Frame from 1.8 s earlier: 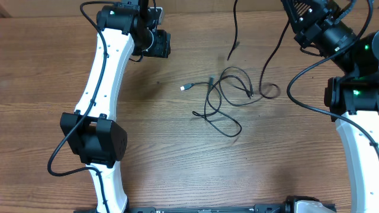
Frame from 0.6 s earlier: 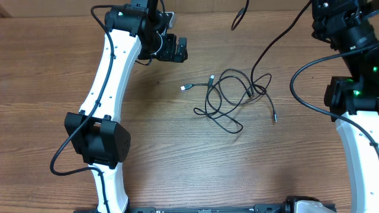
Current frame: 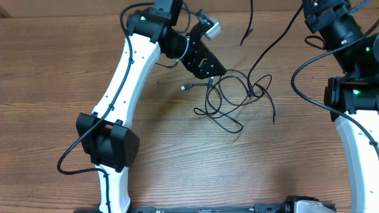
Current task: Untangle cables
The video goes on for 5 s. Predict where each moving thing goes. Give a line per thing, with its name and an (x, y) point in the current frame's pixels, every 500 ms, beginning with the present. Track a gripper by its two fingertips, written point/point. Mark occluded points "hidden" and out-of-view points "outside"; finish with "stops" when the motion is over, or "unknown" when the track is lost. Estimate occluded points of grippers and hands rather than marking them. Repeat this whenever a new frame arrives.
black cable with small plugs: (265, 56) (262, 58) (259, 59) (257, 59) (253, 60) (242, 64) (222, 57) (194, 43) (167, 29) (148, 35) (142, 32)
black cable with silver USB plug: (219, 104) (219, 104) (219, 104) (219, 104) (219, 104) (218, 104) (217, 104) (215, 105) (213, 106) stops
thin black cable: (236, 93) (236, 93) (236, 93) (236, 93) (235, 93) (230, 92) (222, 91) (213, 89) (203, 87) (199, 88) (198, 88)
robot's left gripper: (212, 56)/(226, 71) (240, 54)/(248, 76) (251, 44)/(257, 69) (259, 47)/(265, 69) (262, 57)/(262, 57) (251, 35)/(251, 35) outside outside outside outside outside
robot's right gripper: outside outside outside outside outside (268, 1)/(278, 9) (261, 19)/(274, 27) (258, 26)/(274, 32) stops

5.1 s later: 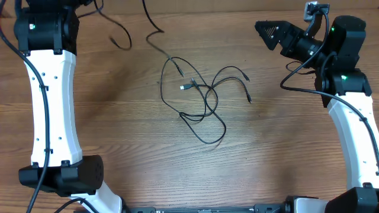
black cable with small plugs: (141, 31) (166, 37) (197, 43) (206, 47) (211, 50) (215, 53) (219, 48) (241, 39) (260, 36) (282, 36) (289, 36)
thin black cable: (198, 88) (201, 86) (201, 86) (201, 86) (202, 87) (202, 87) (203, 87) (206, 86) (207, 86) (210, 85) (211, 85)
robot's left gripper: outside outside outside outside (258, 6)/(258, 6) (258, 6)/(258, 6) outside/(257, 1) outside (187, 3)/outside stops
robot's right gripper: (258, 27)/(274, 33) (252, 29)/(265, 12) (239, 40)/(248, 14) (237, 40)/(246, 9) (239, 34)/(245, 14) (242, 22)/(242, 22) (247, 11)/(247, 11) outside outside outside outside

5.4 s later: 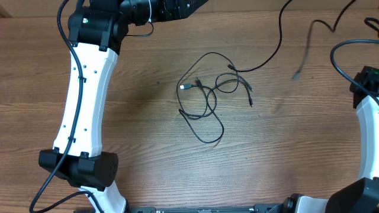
black cable with small plugs: (291, 36) (304, 38) (307, 38) (302, 36) (307, 32) (297, 29) (271, 24) (290, 30) (305, 33) (287, 28) (280, 27)
thin black cable: (212, 85) (214, 88) (214, 93) stops

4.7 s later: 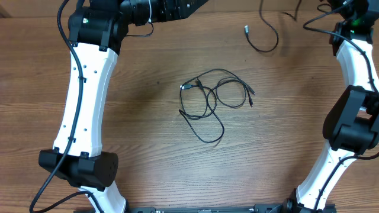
black cable with small plugs: (274, 25) (284, 28) (303, 31) (319, 41) (329, 50) stops
robot's right gripper: outside outside (369, 7)/(369, 7) outside outside (346, 45)/(375, 50) (327, 59)/(353, 69) (327, 72)/(355, 84) (330, 77)/(358, 88) (330, 75)/(351, 83) (328, 68)/(350, 77)

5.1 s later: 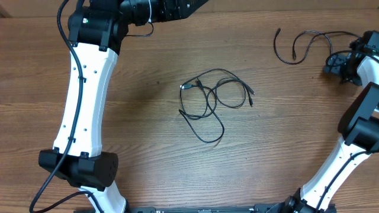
black cable with small plugs: (329, 50) (327, 45) (327, 43) stops
robot's right gripper: (328, 67)/(351, 76) (334, 57)/(356, 66) (339, 50)/(363, 60) (337, 57)/(362, 65) (332, 35)/(359, 41) (257, 53)/(279, 45) (228, 93)/(243, 78) (216, 123)/(228, 107) (206, 141)/(216, 124) (207, 133)/(224, 115) (210, 133)/(229, 113)

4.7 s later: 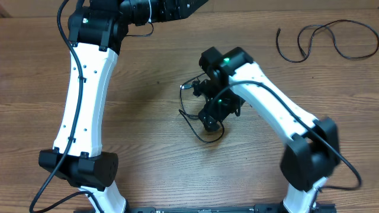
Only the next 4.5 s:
black cable with silver USB plug: (211, 108) (211, 108) (211, 108) (211, 108) (211, 108) (211, 108) (215, 106) (222, 95) (229, 84) (236, 72)
thin black cable: (214, 93) (214, 93) (214, 93) (214, 93) (214, 93) (214, 93) (216, 92) (223, 92) (231, 92) (239, 92)
robot's right gripper: (209, 130)/(228, 111) (213, 147)/(231, 127) (203, 137)/(222, 117) (202, 140)/(220, 121) (202, 145)/(219, 126) (206, 143)/(220, 127) (215, 140)/(217, 138) (219, 121)/(219, 121) (226, 56)/(226, 56) (235, 38)/(235, 38)

